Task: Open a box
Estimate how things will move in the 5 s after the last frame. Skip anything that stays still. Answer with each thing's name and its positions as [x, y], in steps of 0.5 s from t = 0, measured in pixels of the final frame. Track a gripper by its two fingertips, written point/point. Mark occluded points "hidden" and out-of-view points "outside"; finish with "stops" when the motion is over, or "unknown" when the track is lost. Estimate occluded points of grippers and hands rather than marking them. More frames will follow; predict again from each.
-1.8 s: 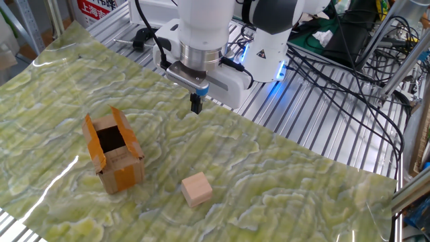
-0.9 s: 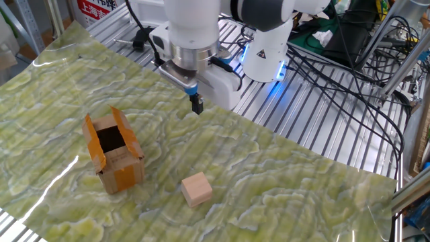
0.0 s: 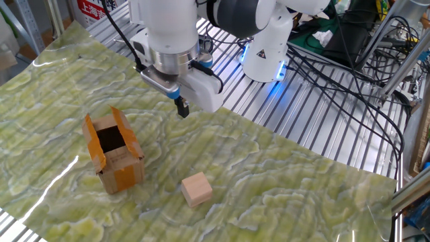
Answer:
gripper: [183, 115]/[183, 115] [183, 115]/[183, 115] [183, 115]/[183, 115] [182, 115]/[182, 115] [174, 118]/[174, 118] [153, 126]/[153, 126] [141, 130]/[141, 130] [125, 133]/[125, 133] [118, 135]/[118, 135] [116, 139]/[116, 139] [114, 142]/[114, 142]

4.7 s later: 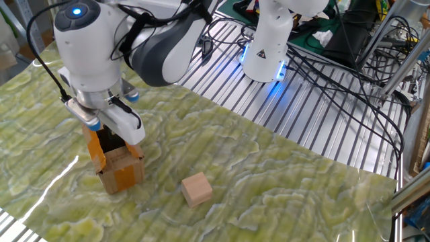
gripper: [114, 141]/[114, 141] [116, 142]/[116, 142] [120, 140]/[120, 140] [130, 138]/[130, 138] [143, 136]/[143, 136] [145, 138]/[145, 138] [144, 143]/[144, 143] [143, 145]/[143, 145] [144, 144]/[144, 144] [144, 139]/[144, 139] [136, 138]/[136, 138]

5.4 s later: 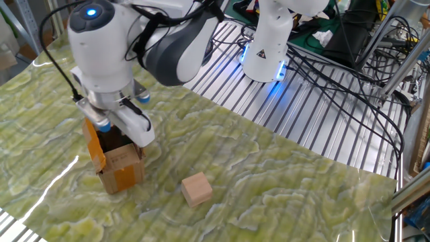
gripper: [124, 140]/[124, 140] [119, 144]/[119, 144] [112, 148]/[112, 148] [106, 153]/[106, 153] [93, 157]/[93, 157] [85, 160]/[85, 160] [83, 168]/[83, 168] [80, 172]/[80, 172] [80, 173]/[80, 173] [78, 168]/[78, 168] [88, 162]/[88, 162]

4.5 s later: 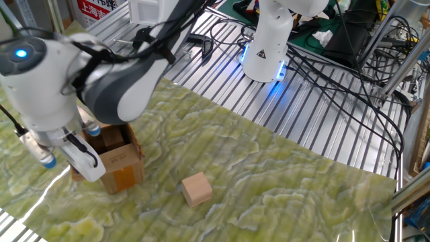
gripper: [78, 169]/[78, 169] [85, 163]/[85, 163] [102, 154]/[102, 154] [107, 151]/[107, 151] [108, 149]/[108, 149] [106, 143]/[106, 143] [107, 145]/[107, 145] [112, 150]/[112, 150] [117, 160]/[117, 160] [121, 170]/[121, 170] [123, 174]/[123, 174]

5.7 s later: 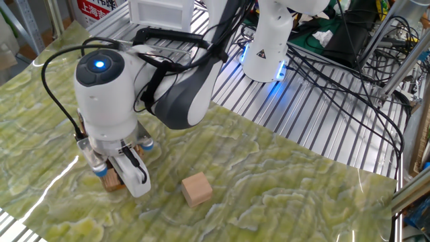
gripper: [123, 181]/[123, 181] [122, 181]/[122, 181] [122, 179]/[122, 179] [122, 172]/[122, 172] [120, 161]/[120, 161] [120, 161]/[120, 161] [120, 162]/[120, 162] [120, 162]/[120, 162] [120, 161]/[120, 161] [120, 161]/[120, 161] [119, 155]/[119, 155]

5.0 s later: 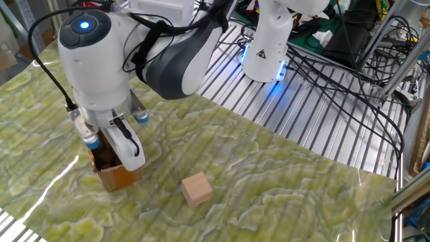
gripper: [119, 155]/[119, 155] [112, 147]/[112, 147] [109, 140]/[109, 140] [108, 134]/[108, 134] [108, 135]/[108, 135] [106, 130]/[106, 130] [106, 126]/[106, 126] [103, 121]/[103, 121] stops

